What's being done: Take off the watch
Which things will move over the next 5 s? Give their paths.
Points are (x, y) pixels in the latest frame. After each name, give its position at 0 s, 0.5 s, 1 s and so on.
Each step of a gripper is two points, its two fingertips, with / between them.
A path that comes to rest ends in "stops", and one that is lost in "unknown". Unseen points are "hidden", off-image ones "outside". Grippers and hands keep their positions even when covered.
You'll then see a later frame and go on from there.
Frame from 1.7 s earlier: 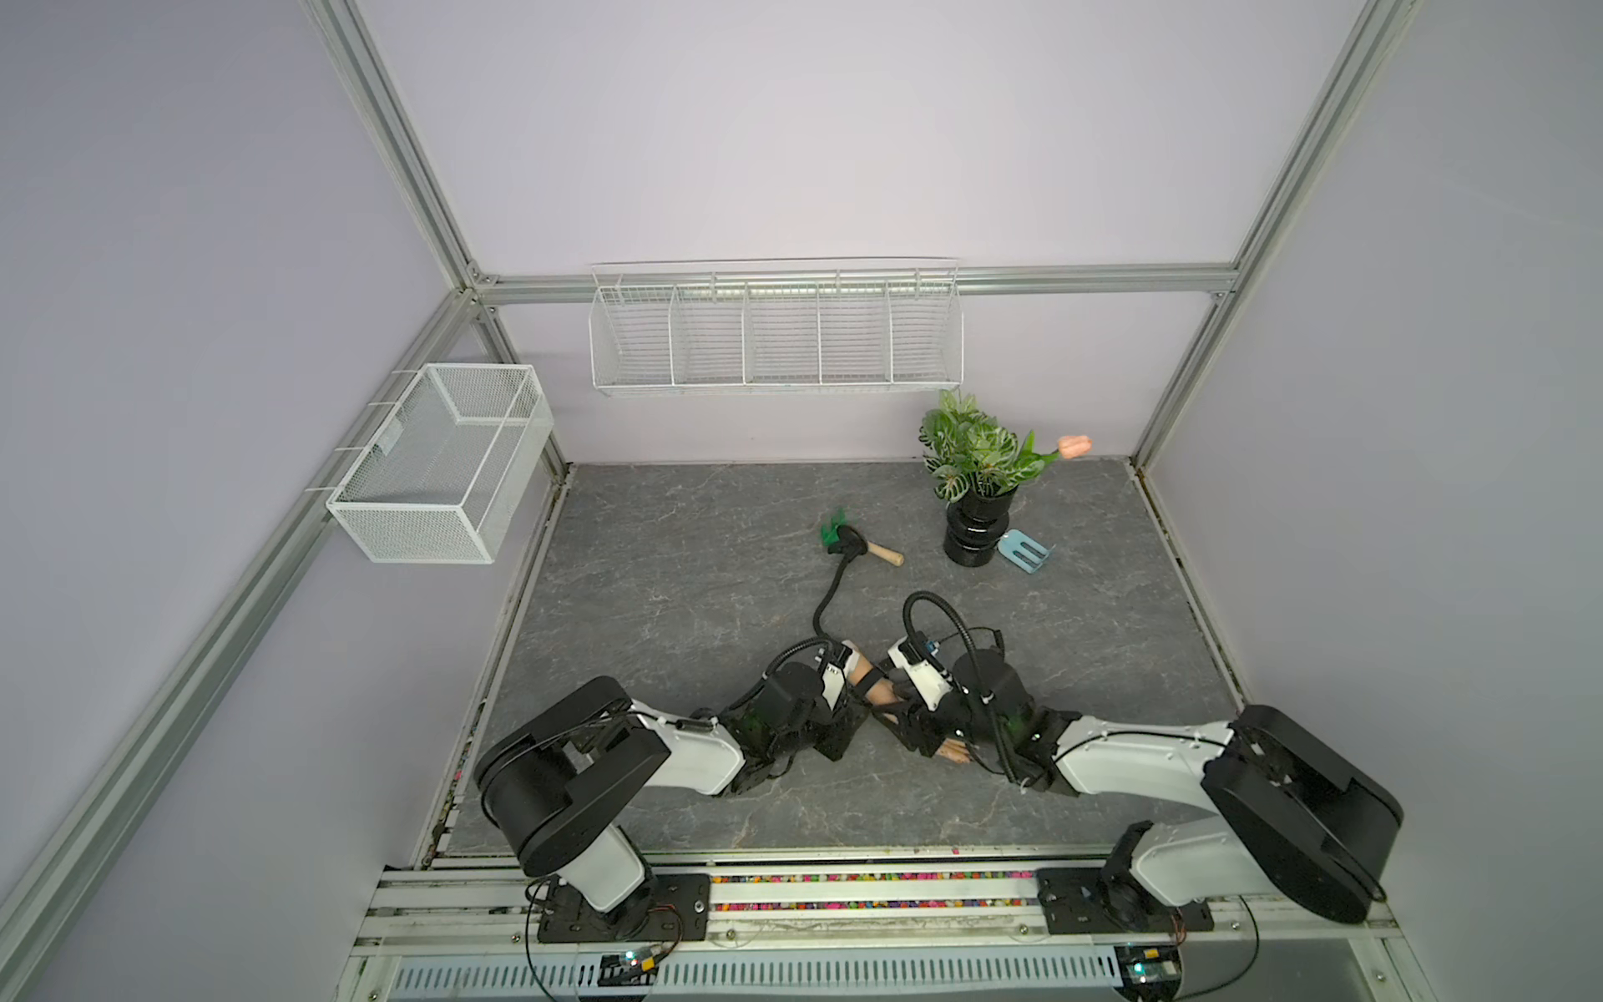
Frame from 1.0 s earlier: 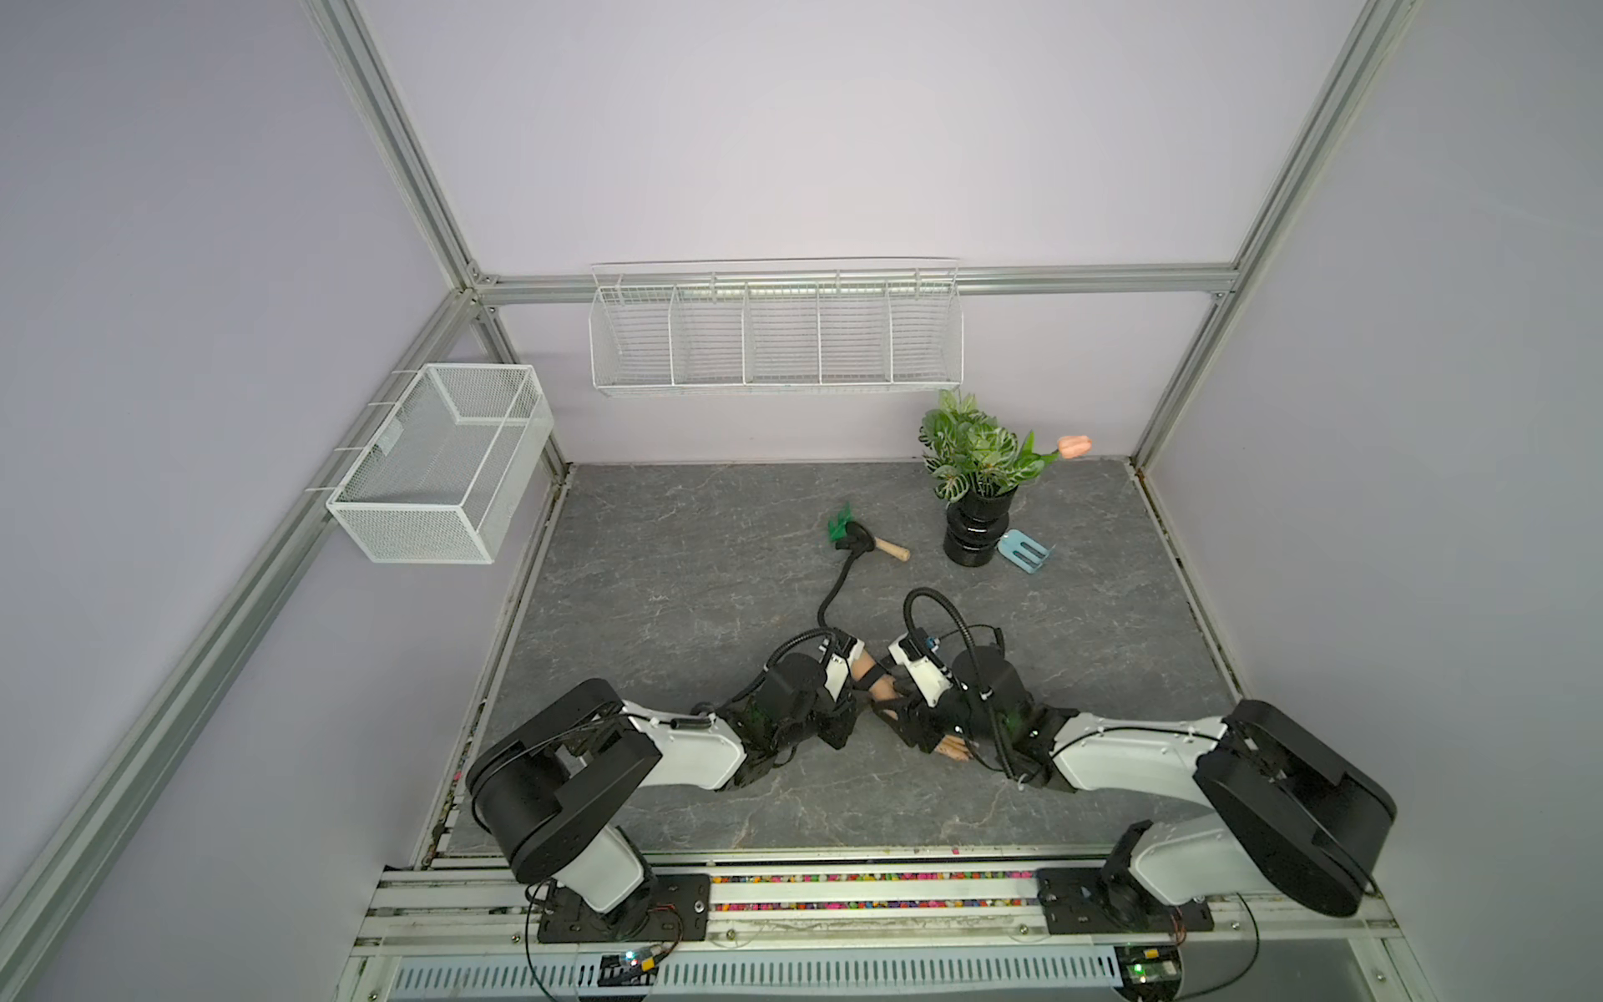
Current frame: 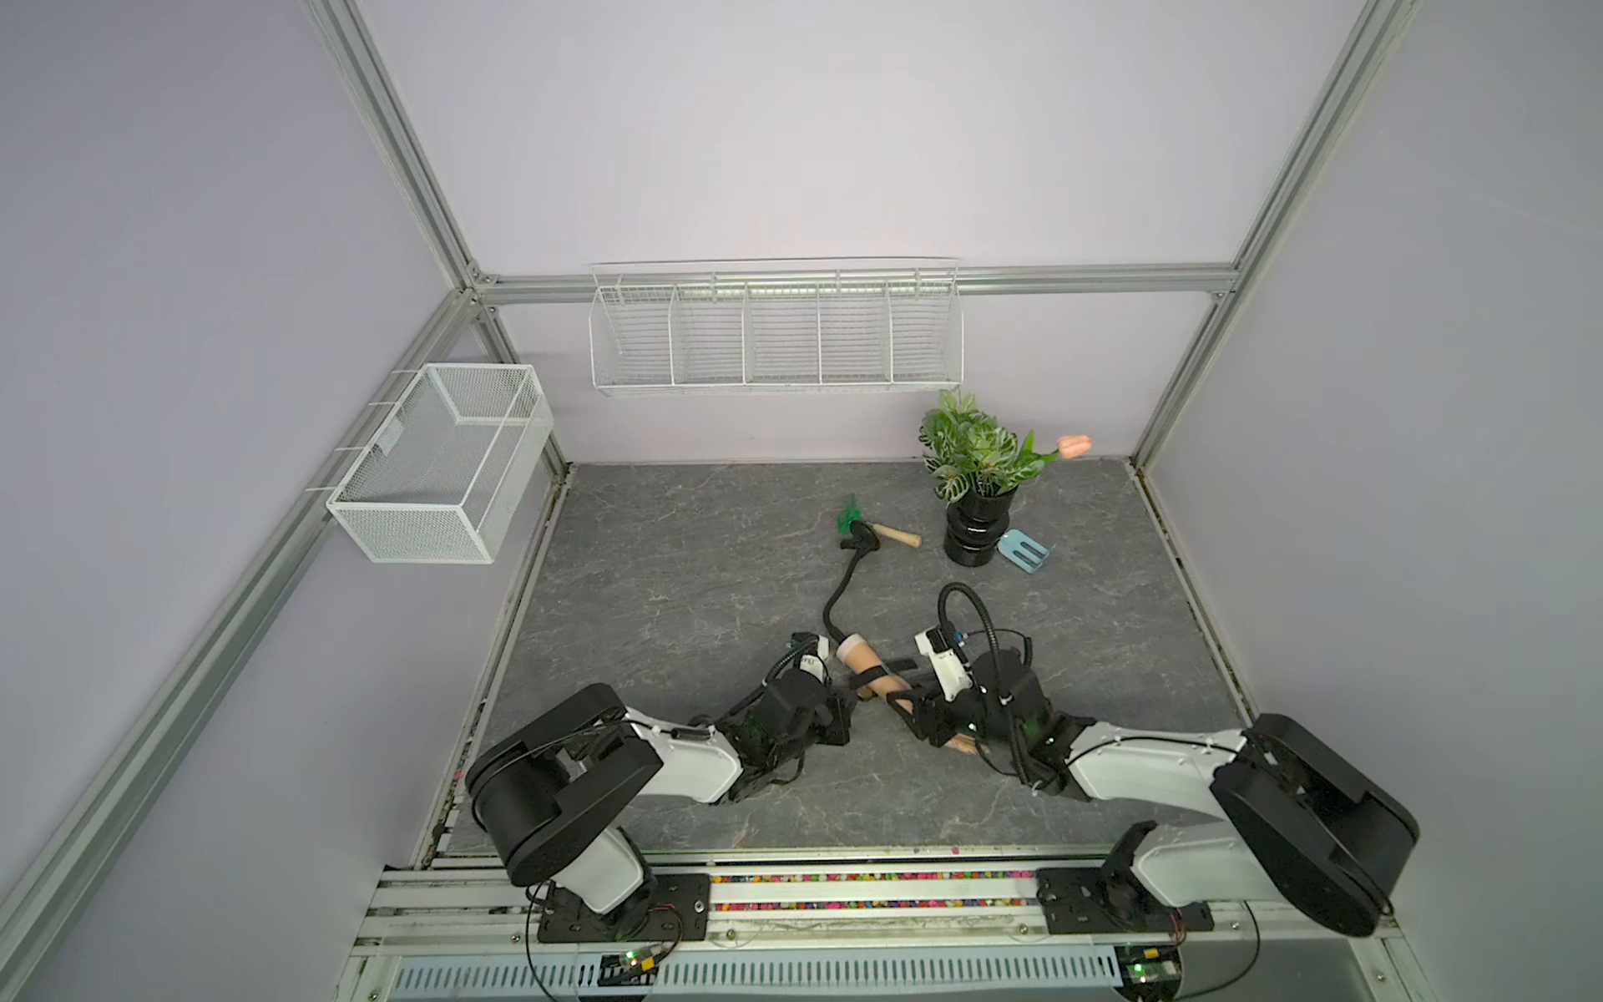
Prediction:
black wristwatch: (874, 676) (872, 684) (871, 691) (869, 699) (856, 703) (852, 704) (858, 708) (875, 705) (875, 699) (869, 686) (867, 681)
mannequin hand with gooseneck stand: (894, 689) (893, 698) (893, 707) (892, 716) (887, 716) (884, 719) (887, 724) (894, 724) (881, 726) stops
robot's left gripper: (842, 698)/(852, 698) (828, 652)/(866, 666) (851, 671)/(883, 694) (847, 692)/(872, 709) (829, 714)/(852, 728) (820, 703)/(846, 717) (833, 683)/(861, 701) (872, 673)/(890, 681) (876, 661)/(882, 663) stops
robot's right gripper: (890, 697)/(912, 683) (882, 712)/(902, 695) (874, 725)/(891, 707) (915, 654)/(946, 657) (881, 677)/(891, 685) (867, 673)/(868, 673) (857, 669)/(858, 669) (874, 661)/(875, 663) (885, 654)/(896, 662) (893, 700)/(924, 669) (867, 688)/(888, 659)

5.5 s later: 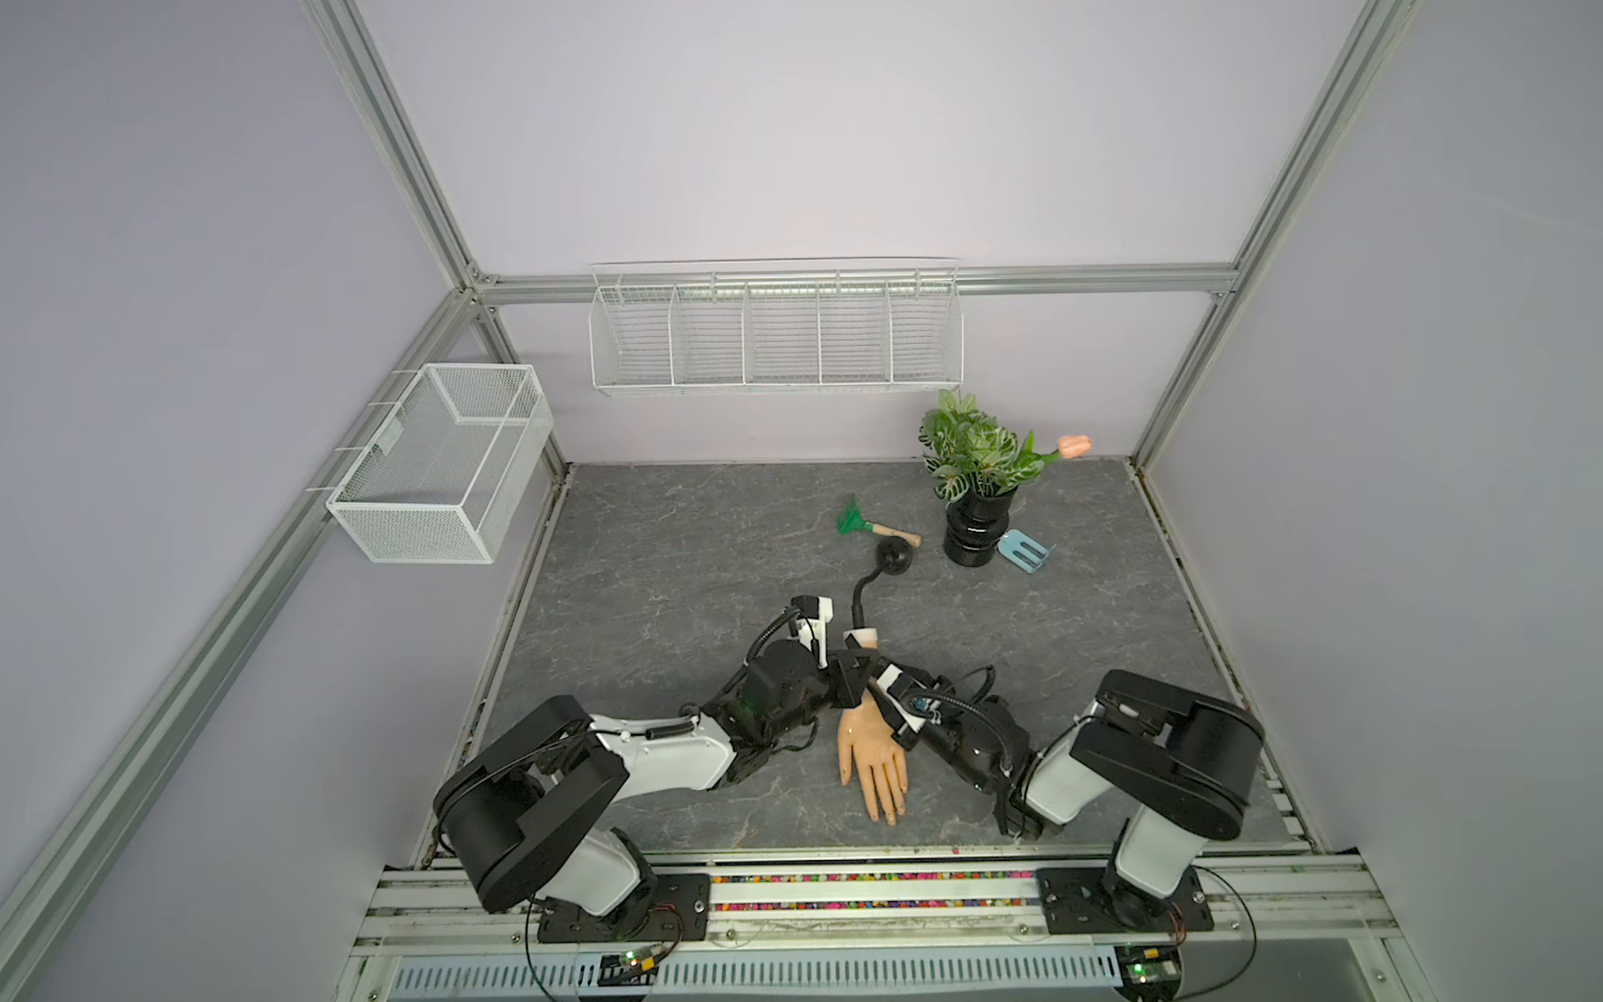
mannequin hand with gooseneck stand: (872, 714) (872, 703) (887, 699) (892, 699) (897, 700) (894, 695) (887, 686) (885, 681) (889, 683) (887, 689) (881, 698)
robot's left gripper: (876, 656)/(879, 656) (878, 649)/(880, 649) (868, 651)/(880, 653) (870, 641)/(895, 650) (875, 696)/(901, 723) (869, 658)/(894, 679) (857, 654)/(859, 655) (856, 656)/(857, 656) (867, 657)/(868, 658) stops
robot's right gripper: (866, 679)/(884, 658) (873, 666)/(875, 663) (894, 662)/(896, 660) (896, 670)/(898, 668) (903, 667)/(905, 665) (899, 673)/(901, 671) (896, 673)/(898, 672) (888, 620)/(907, 615) (880, 639)/(890, 641) (881, 634)/(894, 635) (902, 690)/(915, 672)

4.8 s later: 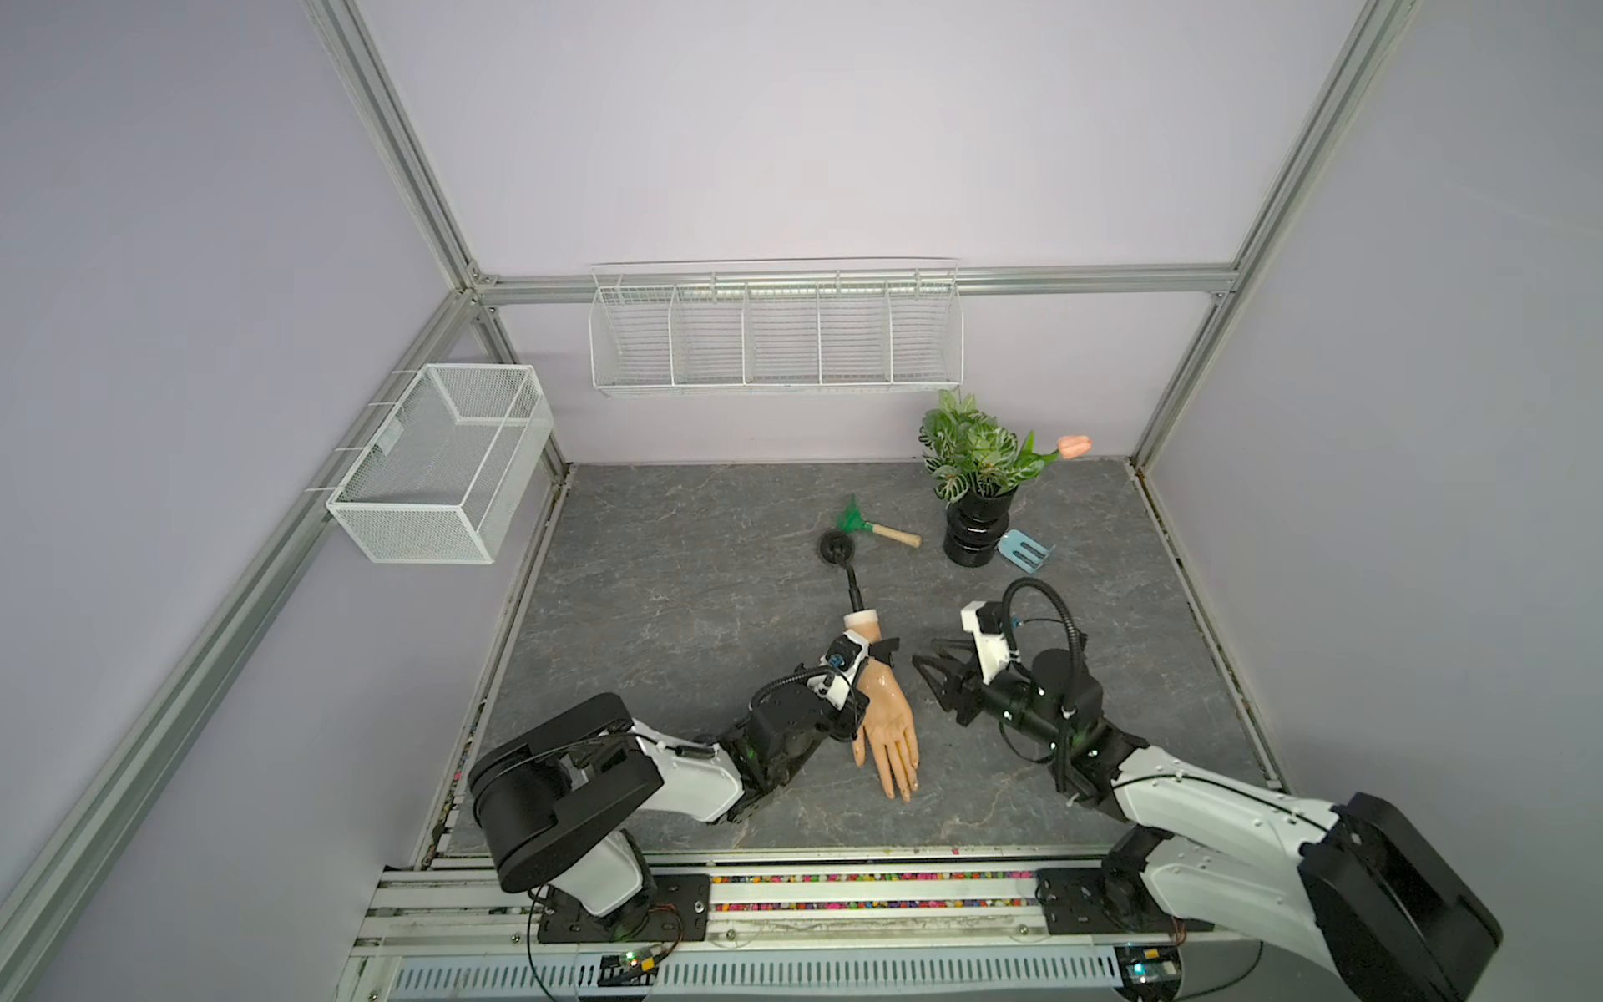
robot's left gripper: (865, 656)/(866, 657) (873, 664)/(874, 665) (873, 671)/(875, 672) (870, 671)/(871, 672) (874, 674)/(875, 675) (870, 677)/(872, 678) (863, 702)/(864, 703) (867, 658)/(886, 669) (834, 616)/(864, 629) (803, 622)/(849, 638) (816, 637)/(857, 659)
robot's right gripper: (913, 657)/(930, 643) (886, 676)/(901, 653) (877, 678)/(890, 657) (877, 668)/(883, 659) (875, 664)/(885, 652) (874, 664)/(876, 661) (934, 643)/(937, 642) (897, 661)/(923, 644) (905, 647)/(925, 659) (873, 662)/(882, 670) (868, 654)/(870, 655)

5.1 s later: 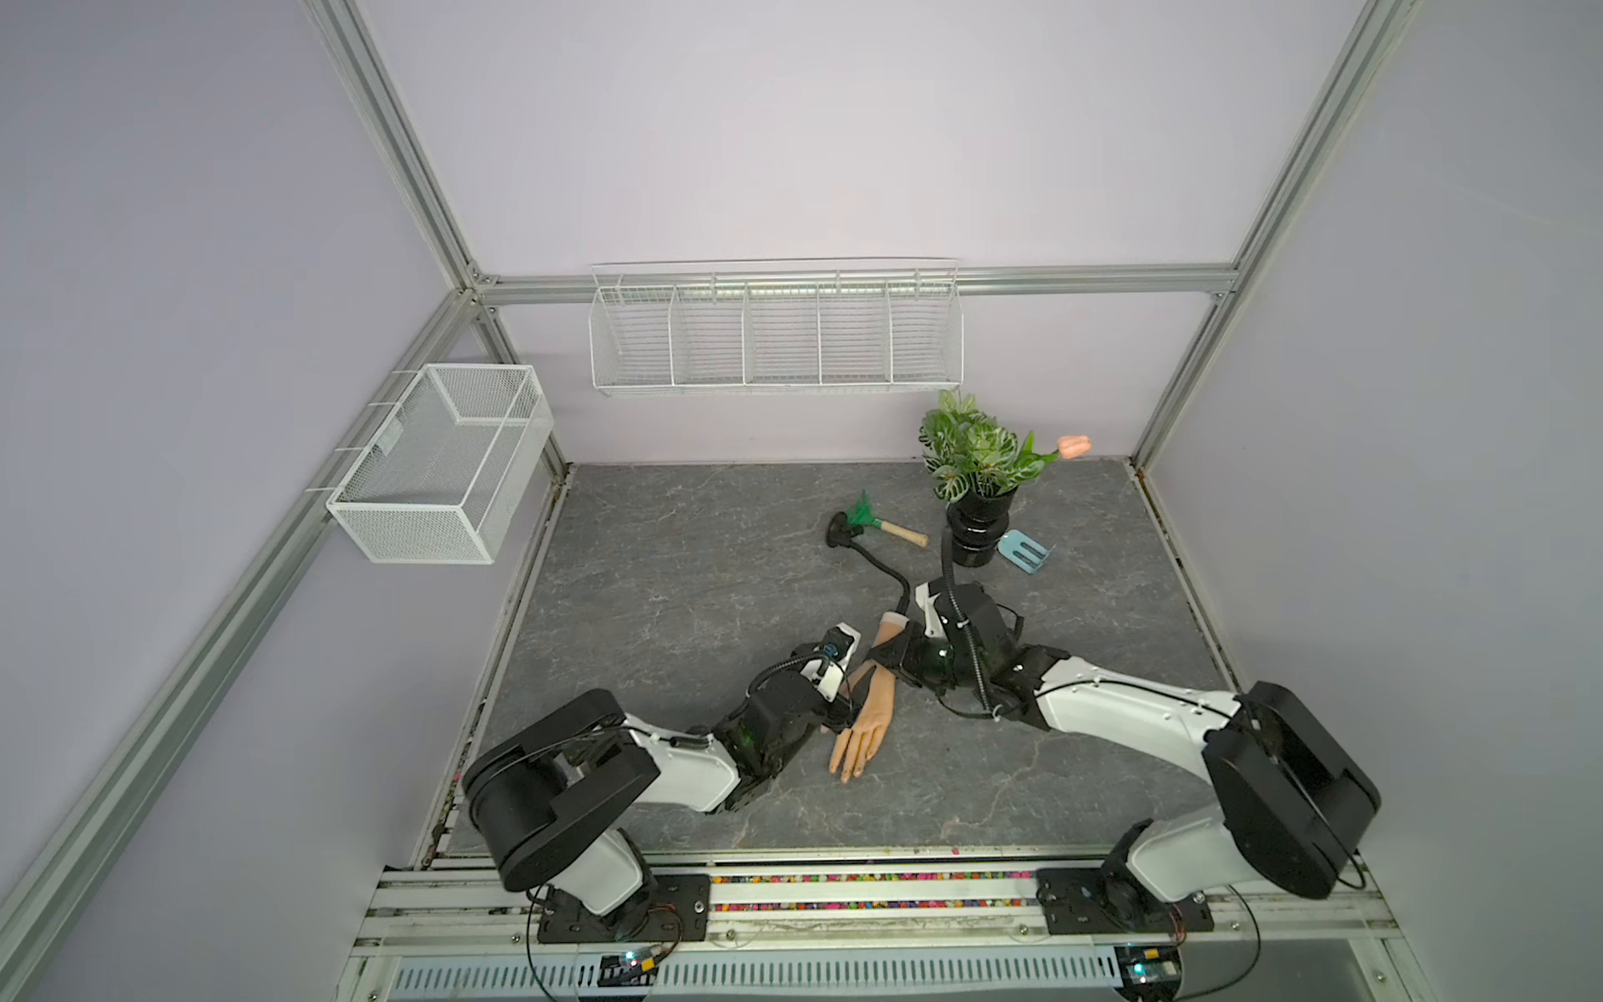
robot's left gripper: (834, 641)/(872, 668) (879, 629)/(910, 656) (903, 633)/(905, 634) (899, 632)/(901, 634) (904, 648)/(906, 650) (879, 665)/(881, 666) (877, 640)/(898, 657) (882, 634)/(910, 671) (880, 644)/(901, 691) (889, 635)/(890, 636) (868, 619)/(869, 620)
robot's right gripper: (872, 652)/(874, 653) (878, 648)/(880, 650) (886, 637)/(888, 638) (934, 641)/(962, 635) (894, 669)/(916, 643) (868, 689)/(885, 666) (870, 683)/(881, 670) (885, 711)/(905, 687) (920, 679)/(952, 657) (966, 680)/(1005, 659) (921, 701)/(951, 670)

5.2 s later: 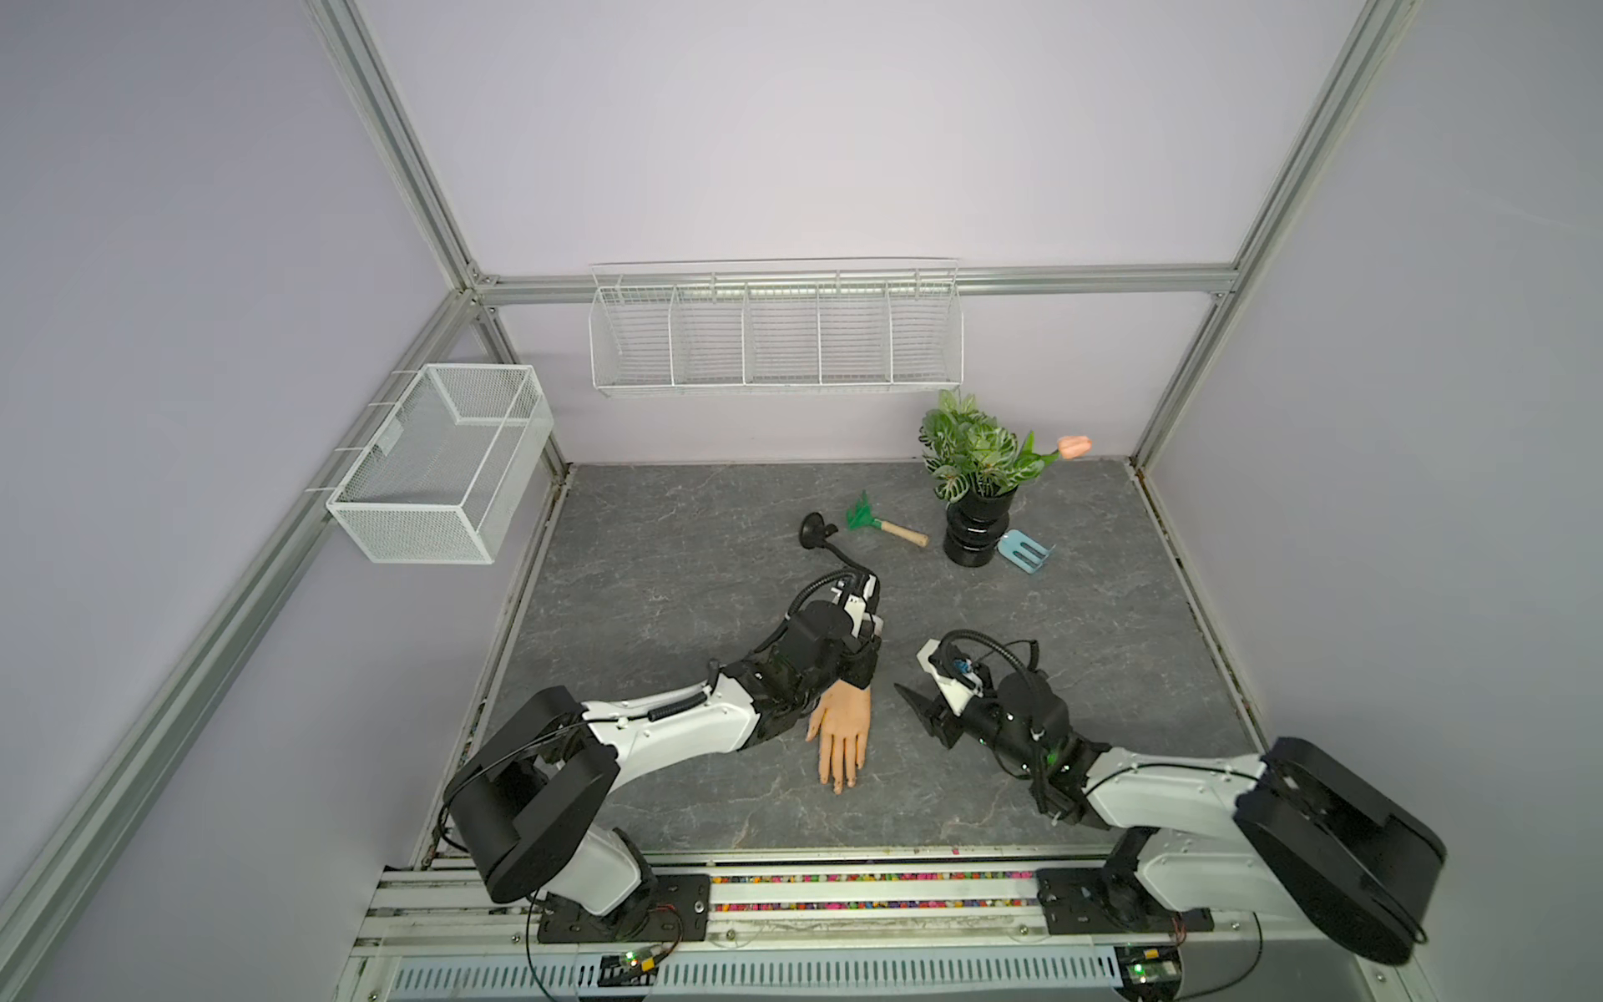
black wristwatch: (854, 661) (854, 660) (852, 656) (843, 647) (838, 653) (847, 661) (856, 669) (863, 675) (867, 675) (878, 678) (884, 681)
mannequin hand with gooseneck stand: (844, 691) (841, 690) (838, 687) (832, 681) (826, 690) (838, 697) (850, 705) (857, 710) (857, 711) (864, 714) (869, 716)
robot's left gripper: (870, 625)/(871, 625) (863, 620)/(865, 620) (862, 620)/(863, 620) (863, 615)/(865, 616) (870, 620)/(871, 620) (877, 623)/(878, 623) (886, 630)/(887, 631) (881, 639)/(882, 639) (868, 638)/(869, 639) (812, 635)/(813, 635) (873, 664)/(880, 669)
robot's right gripper: (897, 686)/(922, 657) (853, 682)/(873, 654) (852, 674)/(870, 652) (843, 663)/(870, 633) (836, 683)/(850, 652) (842, 669)/(855, 643) (851, 668)/(860, 647) (861, 689)/(870, 665) (866, 684)/(871, 671) (880, 689)/(886, 677) (880, 685)/(886, 674)

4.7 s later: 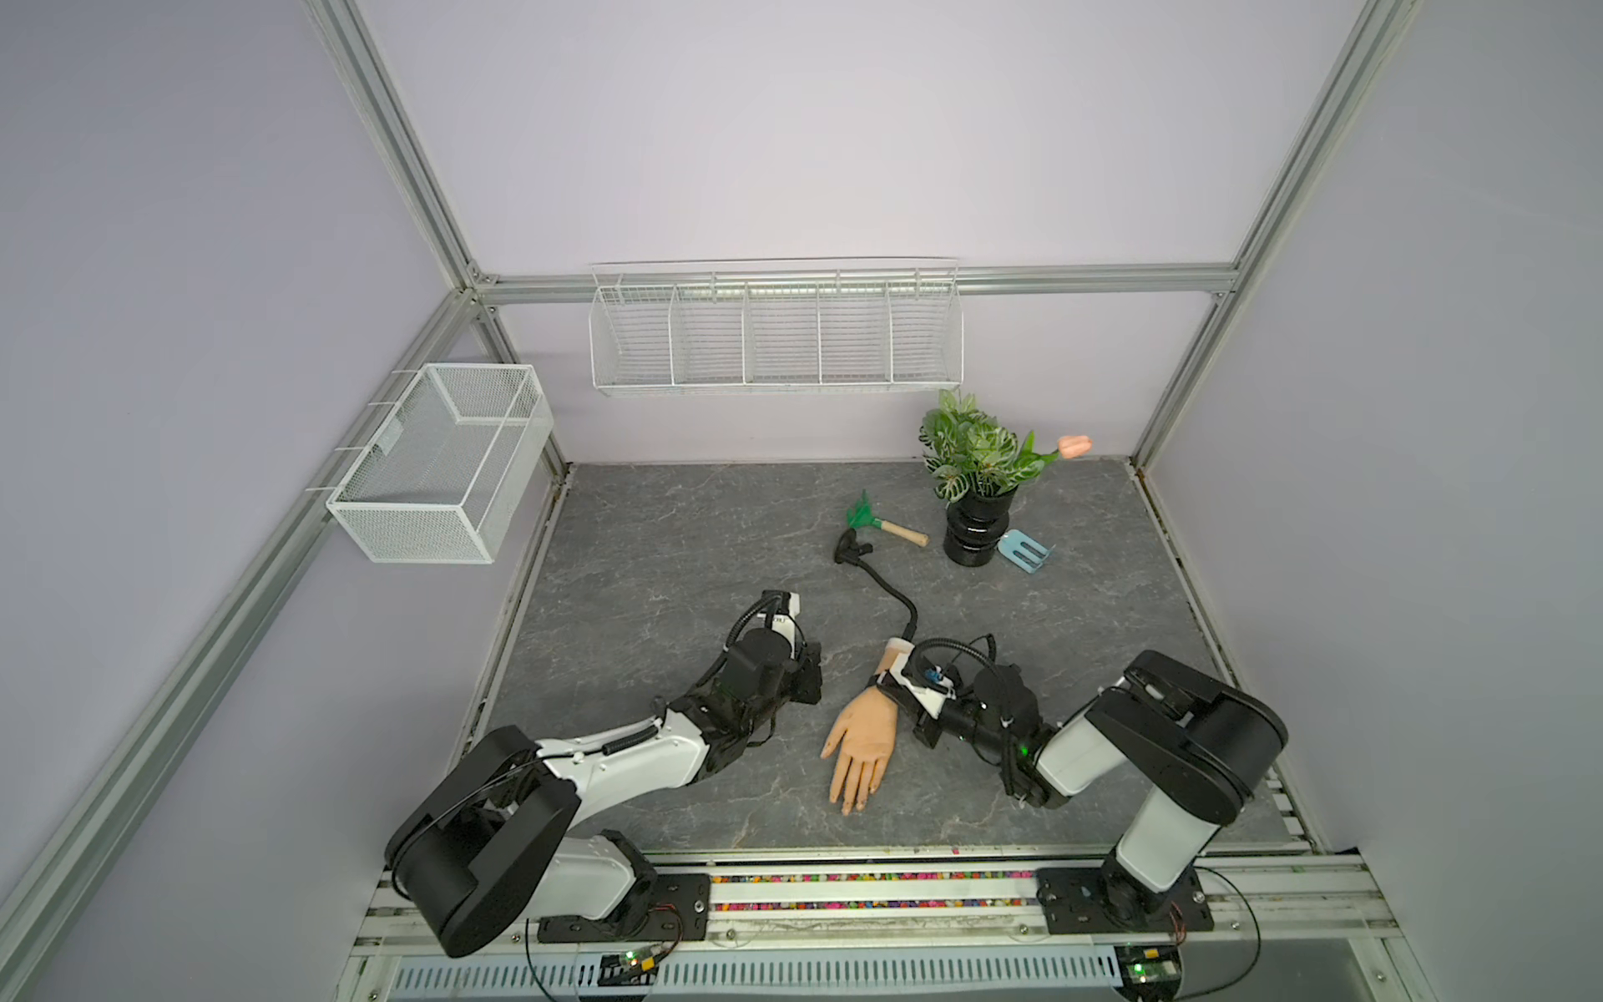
robot's left gripper: (817, 648)/(819, 648) (887, 669)/(900, 683) (879, 660)/(898, 689) (886, 654)/(903, 681) (900, 649)/(909, 663) (888, 653)/(889, 654) (827, 655)/(828, 656) (842, 659)/(843, 660) (799, 640)/(852, 653) (780, 612)/(840, 604) (798, 665)/(820, 647)
robot's right gripper: (879, 686)/(886, 675) (880, 685)/(886, 674) (879, 685)/(886, 674) (879, 686)/(886, 675) (882, 685)/(888, 674) (884, 686)/(891, 676) (891, 684)/(893, 682) (894, 681)/(904, 669) (968, 644)/(1017, 643) (960, 626)/(1003, 636) (956, 626)/(994, 638)

